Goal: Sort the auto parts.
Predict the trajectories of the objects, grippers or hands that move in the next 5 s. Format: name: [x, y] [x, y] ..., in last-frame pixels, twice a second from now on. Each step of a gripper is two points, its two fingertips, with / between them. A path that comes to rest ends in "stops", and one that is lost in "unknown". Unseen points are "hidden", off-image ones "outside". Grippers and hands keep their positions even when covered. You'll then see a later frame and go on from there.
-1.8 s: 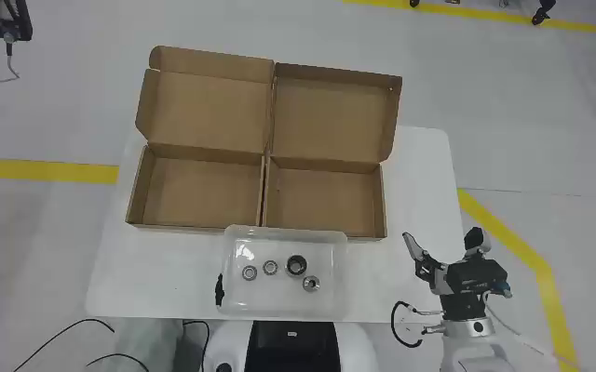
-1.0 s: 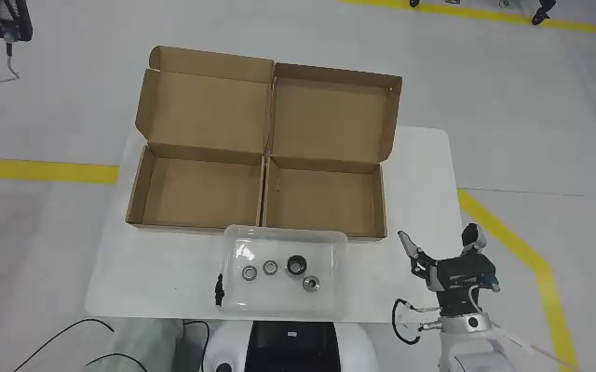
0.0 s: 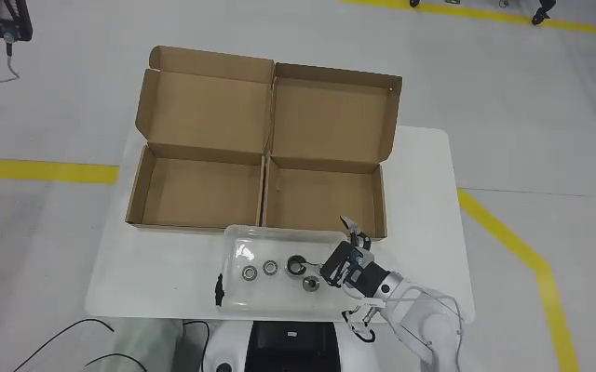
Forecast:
large dark metal splined sleeve: [296, 266] [296, 266] [296, 266] [296, 266] [296, 266] [296, 266] [296, 266] [292, 263] [282, 255] [276, 235] [272, 208]
robot's right gripper: [301, 269]/[341, 216] [301, 270]/[339, 216] [293, 294]/[309, 230] [285, 292]/[291, 251] [288, 291]/[296, 249] [292, 291]/[300, 246] [291, 289]/[298, 248] [290, 279]/[293, 260] [283, 274]/[287, 253] [270, 248]/[272, 223] [241, 200]/[243, 170]

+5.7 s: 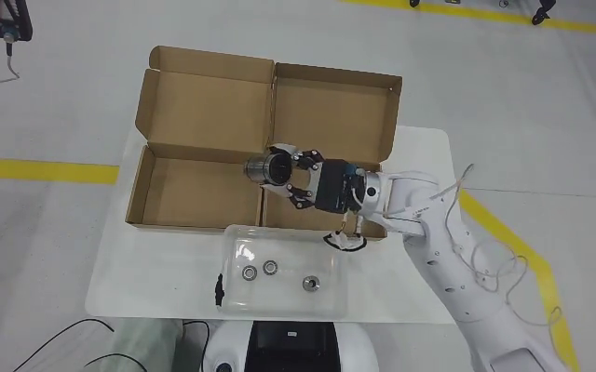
large dark metal splined sleeve: [267, 169] [307, 169] [341, 177] [338, 181] [312, 174] [303, 179] [298, 187] [293, 194] stops
robot's right gripper: [261, 187]/[268, 159] [301, 185]/[310, 157] [341, 201]/[354, 171] [334, 199]/[346, 170] [304, 186]/[314, 163] [288, 190]/[297, 171] [289, 199]/[295, 183] [285, 202]/[291, 187] [284, 199]/[291, 184] [282, 206]/[295, 176] [281, 202]/[295, 165]

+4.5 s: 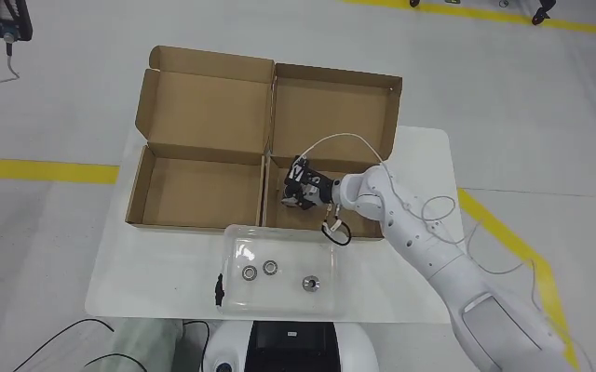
small silver metal cylinder: [311, 284] [311, 284] [311, 284] [311, 284] hidden hidden hidden hidden hidden [282, 245] [284, 215]
robot's right gripper: [282, 206]/[295, 176] [281, 202]/[295, 165] [282, 244]/[292, 187] [281, 280]/[288, 228] [298, 296]/[305, 246] [307, 304]/[312, 257] [310, 308]/[312, 262] [308, 301]/[309, 269] [300, 285]/[301, 278] [275, 254]/[277, 245] [274, 224]/[276, 215]

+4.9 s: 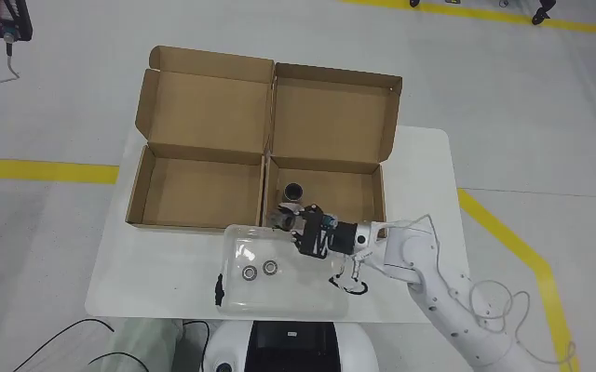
small silver metal cylinder: [283, 219] [289, 196] [285, 179] [274, 169] [277, 173] [277, 173] [277, 173] [286, 171] [315, 161] [346, 161] [334, 182]
robot's right gripper: [273, 228]/[276, 218] [286, 207]/[289, 196] [292, 204]/[294, 191] [268, 180]/[271, 169] [272, 185]/[275, 173] [272, 185]/[275, 173] [272, 185]/[275, 173] [277, 180]/[280, 169] [313, 166]/[317, 156] [340, 170]/[343, 161] [330, 190]/[333, 183]

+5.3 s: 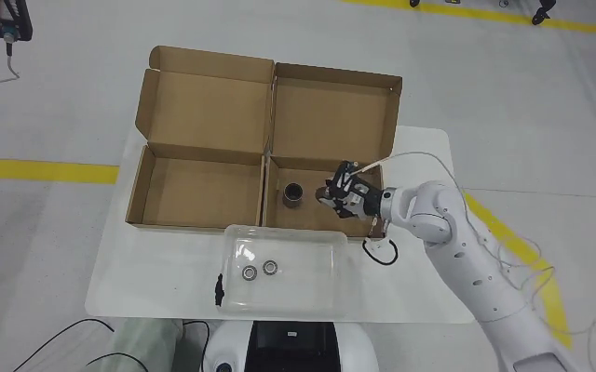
robot's right gripper: [320, 199]/[323, 193] [315, 191]/[318, 186] [315, 192]/[319, 187] [312, 201]/[315, 195] [306, 208]/[319, 190] [303, 210]/[314, 187] [286, 245]/[296, 205] [273, 258]/[280, 219] [273, 258]/[280, 219] [265, 298]/[267, 238] [262, 302]/[261, 257]

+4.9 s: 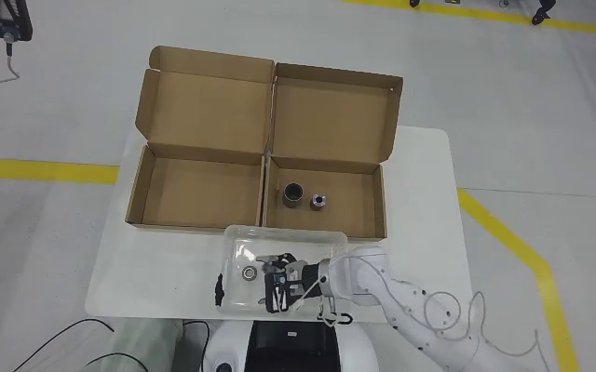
small tapered roller bearing: [270, 268] [270, 268] [270, 268] [270, 268] [263, 267] [255, 259] [250, 235] [250, 202] [253, 166] [258, 158] [257, 173]
robot's right gripper: [262, 307]/[260, 257] [260, 296]/[260, 255] [264, 293]/[266, 255] [265, 286]/[267, 258] [262, 273]/[262, 266] [249, 270]/[250, 263] [243, 247]/[245, 238] [241, 214]/[243, 203] [247, 179]/[249, 166] [266, 169]/[269, 156] [252, 191]/[255, 180]

